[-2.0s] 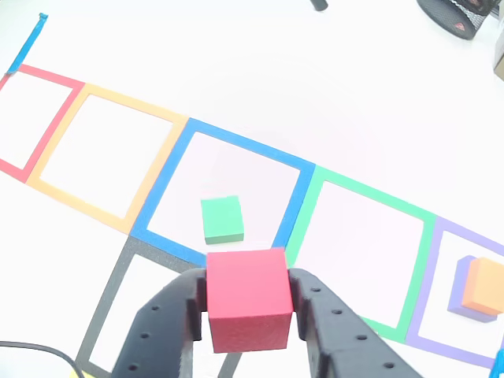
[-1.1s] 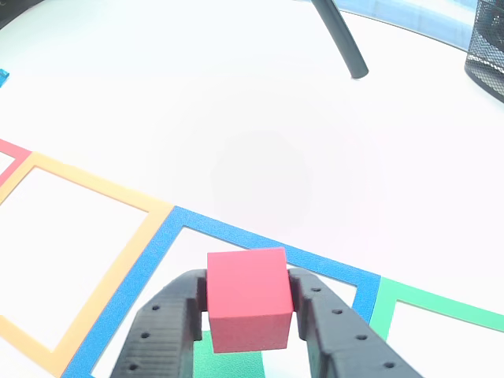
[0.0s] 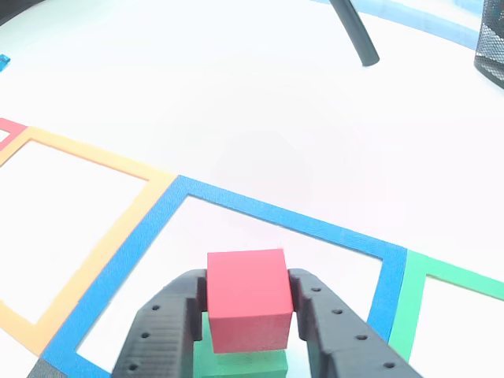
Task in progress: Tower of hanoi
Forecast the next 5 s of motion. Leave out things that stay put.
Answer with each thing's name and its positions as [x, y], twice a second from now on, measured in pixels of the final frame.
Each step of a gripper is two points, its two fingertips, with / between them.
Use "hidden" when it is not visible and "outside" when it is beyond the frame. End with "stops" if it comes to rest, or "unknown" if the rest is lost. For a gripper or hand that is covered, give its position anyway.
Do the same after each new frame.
small red cube: [249, 300] [249, 301] [249, 301] [239, 314] hidden [172, 358] [137, 237] [64, 239] [2, 241] hidden hidden
orange block: hidden hidden hidden hidden hidden [502, 376] [424, 246] [320, 183] [262, 147] [242, 224] [202, 276]
black two-finger gripper: [202, 272]/[293, 272] [202, 272]/[293, 272] [202, 272]/[293, 272] [135, 274]/[293, 272] [150, 273]/[293, 272] [229, 274]/[293, 272] [247, 275]/[293, 272] [227, 275]/[293, 272] [125, 276]/[293, 272] [44, 290]/[293, 272] [24, 305]/[293, 272]

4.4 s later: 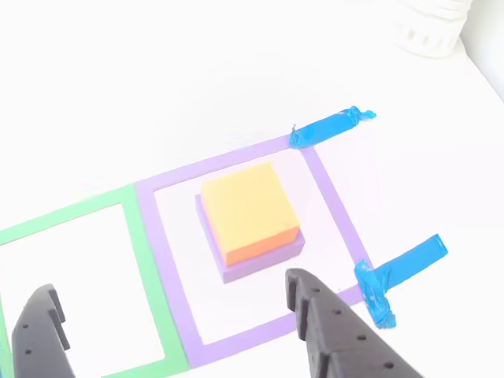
orange block: [250, 213] [210, 266] [170, 318] [135, 350] [139, 335] [159, 324] [176, 315] [194, 306] [197, 304] [209, 301] [217, 297]
black two-finger gripper: [48, 287]/[293, 272] [28, 302]/[293, 272] [8, 317]/[293, 272] [0, 323]/[293, 272] [0, 323]/[293, 272] [0, 319]/[293, 272] [9, 307]/[293, 272] [18, 295]/[293, 272] [65, 283]/[293, 272] [104, 277]/[293, 272] [127, 274]/[293, 272]

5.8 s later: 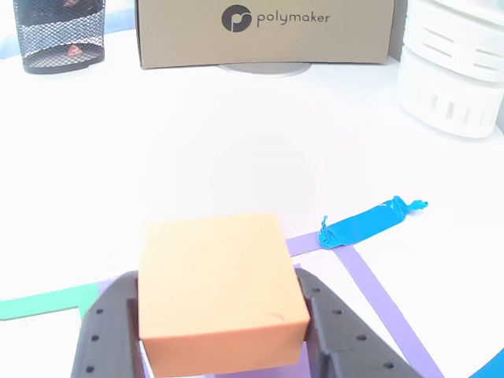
small red cube: hidden hidden [55, 308] [77, 248] [59, 247] hidden hidden hidden hidden hidden [8, 353]
orange block: [222, 295] [222, 295] [222, 295] [222, 295] [222, 295] [222, 295] [222, 295] [222, 295] [222, 304] [223, 327] [224, 349]
black two-finger gripper: [137, 273]/[293, 272] [137, 273]/[293, 272] [137, 273]/[293, 272] [137, 273]/[293, 272] [137, 273]/[293, 272] [137, 273]/[293, 272] [137, 273]/[293, 272] [137, 273]/[293, 272] [152, 273]/[293, 272] [190, 274]/[293, 272] [228, 275]/[293, 272]

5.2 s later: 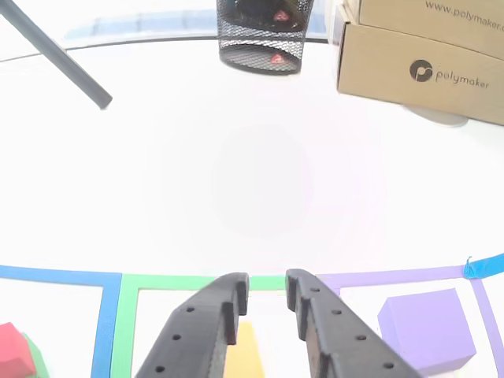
small red cube: [8, 353] [78, 239] [140, 149] [166, 155] [160, 212] [145, 282] [160, 281] [161, 298] [180, 310] [205, 318] [225, 323]
orange block: [224, 358] [253, 245] [285, 160] [328, 184] [358, 249] [385, 325] [408, 336] [433, 357] [458, 367] [484, 373] [502, 376]
black two-finger gripper: [243, 275]/[293, 272] [246, 275]/[293, 272] [242, 275]/[293, 272] [216, 273]/[293, 272] [159, 275]/[293, 272] [95, 279]/[293, 272] [68, 282]/[293, 272] [65, 283]/[293, 272] [70, 282]/[293, 272] [77, 281]/[293, 272] [84, 279]/[293, 272]

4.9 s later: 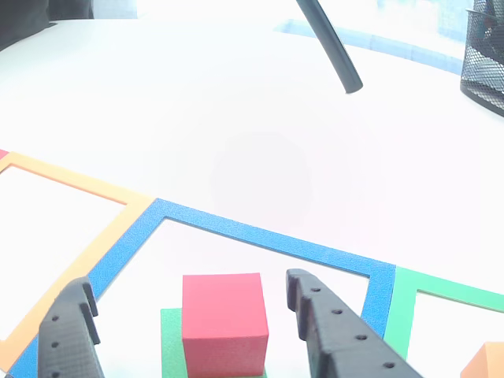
small red cube: [224, 325] [228, 314] [234, 310] [244, 306] [250, 306] stops
orange block: [502, 376] [502, 376] [502, 376] [502, 376] hidden hidden [323, 343] [260, 283] [157, 283] [55, 360] hidden
black two-finger gripper: [83, 280]/[293, 272] [91, 277]/[293, 272] [139, 274]/[293, 272] [185, 272]/[293, 272] [202, 272]/[293, 272] stops

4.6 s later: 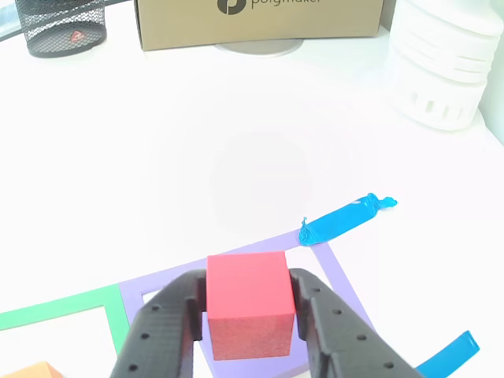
small red cube: [250, 306] [250, 306] [250, 306] [250, 306] hidden hidden hidden [388, 200] [437, 207] [494, 261] hidden
orange block: [35, 376] hidden hidden hidden hidden hidden hidden [247, 200] [298, 183] [372, 216] [413, 312]
black two-finger gripper: [202, 272]/[293, 272] [202, 272]/[293, 272] [202, 272]/[293, 272] [202, 272]/[293, 272] [187, 272]/[293, 272] [162, 272]/[293, 272] [190, 273]/[293, 272] [231, 274]/[293, 272] [247, 275]/[293, 272] [247, 274]/[293, 271] [109, 280]/[293, 272]

